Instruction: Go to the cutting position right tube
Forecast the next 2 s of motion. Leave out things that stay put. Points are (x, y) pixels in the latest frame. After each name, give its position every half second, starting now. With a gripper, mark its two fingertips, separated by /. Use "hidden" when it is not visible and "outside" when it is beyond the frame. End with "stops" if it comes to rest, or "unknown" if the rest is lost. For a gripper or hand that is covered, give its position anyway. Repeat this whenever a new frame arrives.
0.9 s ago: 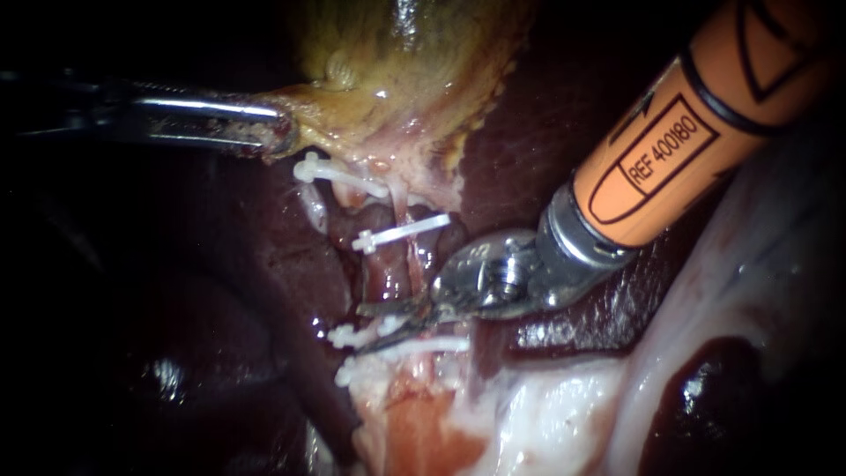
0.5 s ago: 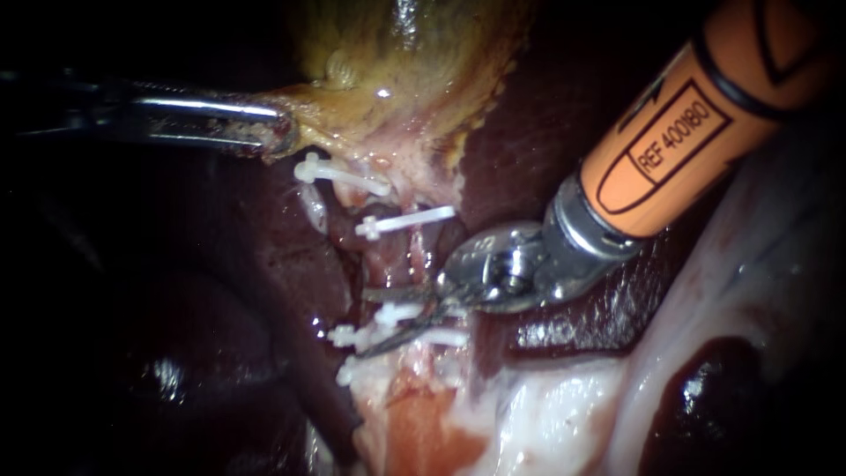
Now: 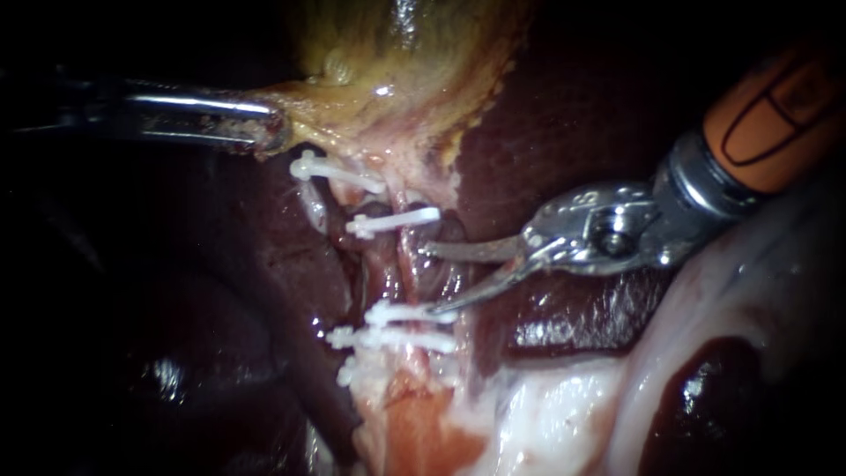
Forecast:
thin pink tube with white clips: (408, 270) (403, 268) (398, 268) (387, 273) (378, 278)
right gripper: (420, 249)/(430, 312) (384, 253)/(384, 314) (344, 246)/(339, 304) (315, 253)/(309, 311) (301, 266)/(297, 327)

